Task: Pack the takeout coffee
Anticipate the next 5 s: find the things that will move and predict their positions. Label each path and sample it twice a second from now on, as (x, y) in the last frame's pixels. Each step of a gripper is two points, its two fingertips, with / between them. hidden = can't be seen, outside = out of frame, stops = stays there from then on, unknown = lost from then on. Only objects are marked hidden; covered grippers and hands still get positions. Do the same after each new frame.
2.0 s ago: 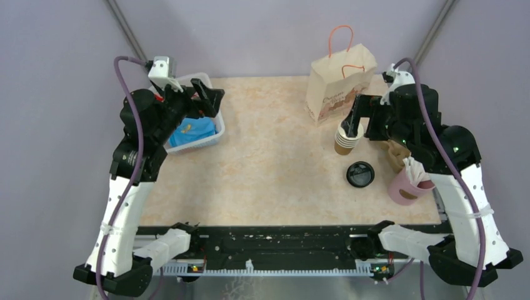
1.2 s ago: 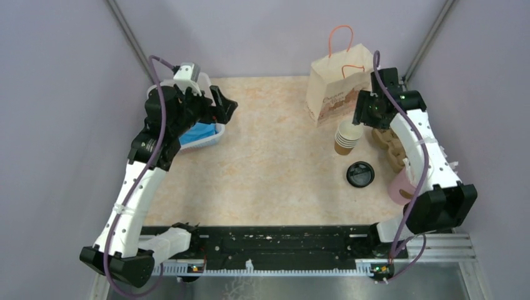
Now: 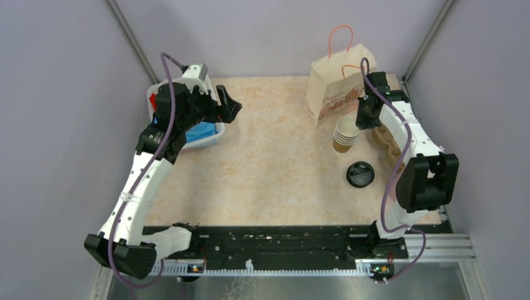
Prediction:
brown paper cup: (346, 132) (351, 118) (356, 105) (267, 156) (258, 178) stops
stack of paper cups: (344, 137) (352, 137) (360, 138) (360, 138) (360, 138) hidden (360, 138) stops
black plastic lid: (360, 174) (360, 174) (360, 174) (360, 174) (360, 174) (360, 174) (360, 174) (360, 174) (360, 171) (359, 162) (329, 143)
robot's left gripper: (218, 102)/(240, 104) (220, 102)/(241, 104) (221, 102)/(242, 104) (200, 105)/(225, 103) (198, 111)/(223, 109) (207, 112)/(231, 110) (214, 112)/(236, 111) (214, 112)/(236, 110) (214, 111)/(236, 109) (215, 110)/(237, 109) (240, 116)/(256, 115)
robot's right gripper: (362, 128)/(362, 128) (367, 118)/(367, 118) (371, 102)/(371, 102) (277, 145)/(277, 145) (265, 170)/(271, 166) (341, 148)/(355, 149) (352, 158)/(359, 160) (353, 160)/(358, 163) (355, 163)/(356, 163) (358, 158)/(358, 158) (318, 139)/(318, 139)

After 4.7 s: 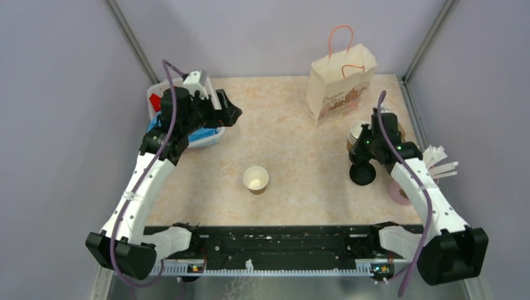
black plastic lid: (359, 158) (304, 130) (267, 114) (262, 115) (258, 115) (258, 114) (258, 113) (258, 113) (257, 114) (254, 117) (248, 125)
robot's left gripper: (219, 112)/(241, 111) (257, 118)/(265, 112) (259, 117)/(259, 108) (256, 118)/(255, 108) (253, 118)/(252, 108) (253, 119)/(252, 109) (253, 118)/(252, 108) (253, 118)/(251, 108) (252, 117)/(251, 108) (252, 119)/(252, 110) (238, 125)/(249, 117)
robot's right gripper: (352, 149)/(352, 149) (288, 119)/(288, 119) (269, 108)/(269, 108) (263, 112)/(263, 112) (260, 111)/(260, 111) (259, 109)/(259, 109) (259, 106)/(259, 106) (258, 106)/(258, 106) (258, 107)/(258, 108) (257, 110)/(257, 110) (286, 117)/(298, 119)

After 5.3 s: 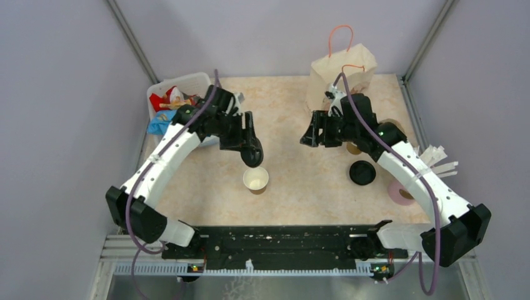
black plastic lid: (252, 152) (259, 171) (255, 176) stops
robot's left gripper: (242, 149)/(258, 147) (249, 164)/(267, 168) (245, 167)/(264, 172) (247, 169)/(265, 175) (246, 169)/(267, 175) (248, 161)/(271, 165) (233, 180)/(246, 173) (240, 177)/(248, 172) (241, 179)/(248, 175) stops
robot's right gripper: (301, 141)/(315, 140) (304, 146)/(318, 144) (303, 147)/(317, 146) (303, 148)/(316, 146) (303, 149)/(316, 147) (298, 153)/(310, 152) (273, 172)/(278, 173) (270, 174)/(273, 176) stops

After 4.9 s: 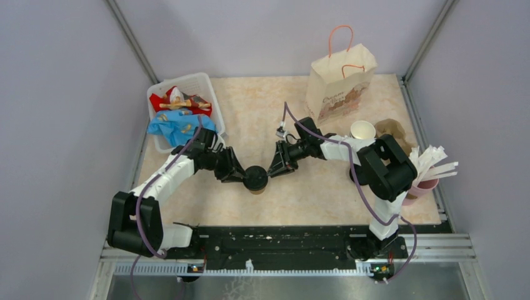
robot's left gripper: (243, 180)/(248, 177) (236, 177)/(249, 169) (230, 179)/(236, 174) (233, 188)/(238, 183) (234, 188)/(238, 183) (233, 189)/(239, 184) (230, 186)/(237, 180) (232, 185)/(239, 179) (233, 185)/(238, 180) (234, 185)/(240, 180) (238, 184)/(242, 180)

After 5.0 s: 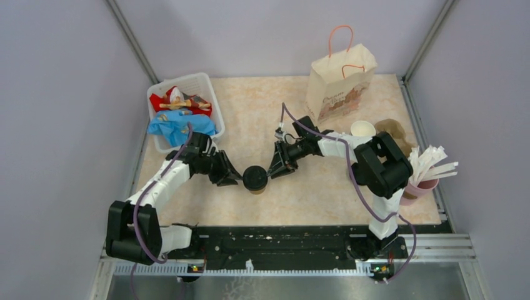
robot's left gripper: (238, 184)/(242, 180) (235, 184)/(243, 179) (232, 168)/(247, 160) (240, 161)/(251, 157) (241, 169)/(248, 165) (244, 177)/(248, 174) (244, 185)/(250, 179) (242, 178)/(246, 173) (242, 179)/(245, 175) (243, 182)/(245, 179) (240, 183)/(246, 177)
robot's right gripper: (267, 176)/(271, 178) (267, 171)/(271, 173) (271, 168)/(279, 170) (259, 187)/(270, 190) (256, 182)/(266, 186) (259, 181)/(265, 183) (261, 169)/(269, 172) (265, 176)/(274, 179) stops

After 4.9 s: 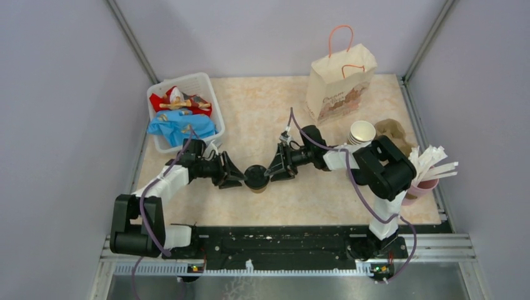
brown paper cup: (257, 179) (257, 180) (252, 182) (250, 181) (239, 173) (227, 164) (222, 162) stops
black plastic lid: (257, 177) (257, 178) (252, 181) (249, 179) (239, 170) (226, 161) (221, 158) stops
robot's left gripper: (241, 184)/(247, 178) (233, 172)/(245, 164) (228, 163)/(241, 156) (227, 155)/(240, 148) (224, 146)/(238, 141) (221, 145)/(236, 140) (212, 137)/(230, 134) (220, 144)/(236, 139) (227, 141)/(242, 134) (231, 142)/(246, 136) (232, 142)/(247, 136)
robot's right gripper: (265, 175)/(271, 179) (265, 174)/(272, 178) (258, 176)/(267, 180) (255, 181)/(264, 184) (247, 181)/(256, 185) (226, 164)/(235, 169) (228, 159)/(246, 164) (338, 122)/(361, 122) (345, 129)/(355, 128) (349, 133)/(352, 132) (352, 132)/(352, 132)

